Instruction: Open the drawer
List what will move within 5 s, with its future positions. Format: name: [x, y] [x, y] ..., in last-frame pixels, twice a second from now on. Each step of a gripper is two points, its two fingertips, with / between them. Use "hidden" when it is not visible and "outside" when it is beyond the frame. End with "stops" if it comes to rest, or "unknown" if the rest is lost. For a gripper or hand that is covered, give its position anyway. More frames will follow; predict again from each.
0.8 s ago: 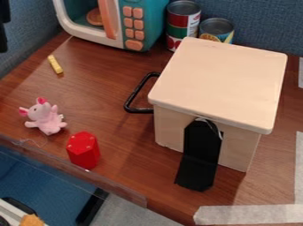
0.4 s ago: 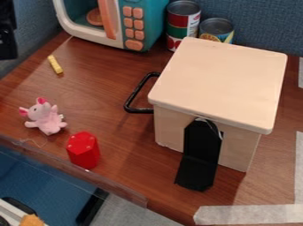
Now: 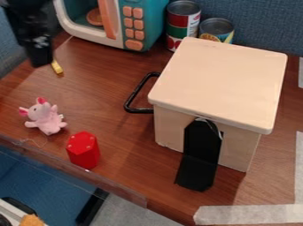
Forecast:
wooden drawer with red front and black handle: [201, 105] [201, 105] [201, 105] [201, 105] [201, 105] [201, 105] [201, 105] [187, 101] [164, 94] [153, 92] [151, 92]
black robot gripper: [36, 66]/[46, 63] [58, 72]/[74, 72] [79, 77]/[102, 80] [101, 83]/[129, 89] [110, 89]/[137, 95] [116, 96]/[140, 101] [125, 100]/[139, 102] [114, 88]/[122, 89] [91, 73]/[99, 73] [79, 69]/[89, 71] [71, 70]/[86, 74]

